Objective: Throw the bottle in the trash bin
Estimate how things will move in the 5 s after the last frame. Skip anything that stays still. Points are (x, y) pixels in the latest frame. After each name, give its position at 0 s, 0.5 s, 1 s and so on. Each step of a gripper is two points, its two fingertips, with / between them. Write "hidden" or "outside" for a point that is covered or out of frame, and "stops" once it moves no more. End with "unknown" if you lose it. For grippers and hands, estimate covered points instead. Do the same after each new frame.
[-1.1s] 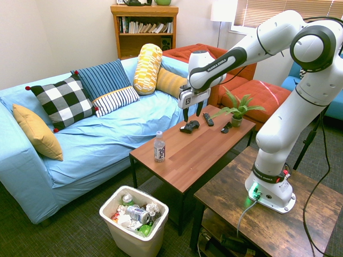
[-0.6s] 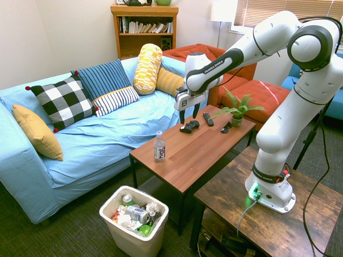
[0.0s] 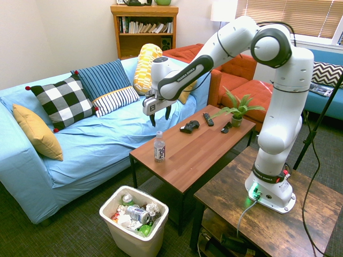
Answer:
clear plastic water bottle: (159, 147) (159, 147) (159, 147) (159, 147) (159, 147) (159, 147) (159, 147) (157, 143) (131, 152) (127, 186) (126, 198)
robot gripper: (154, 126)/(167, 119) (150, 130)/(163, 123) (147, 133)/(160, 127) (150, 136)/(162, 130) (153, 141)/(165, 134) (154, 141)/(165, 134) (156, 139)/(164, 135) (154, 137)/(160, 133) (130, 144)/(136, 139) (123, 180)/(128, 174) (122, 189)/(127, 183)

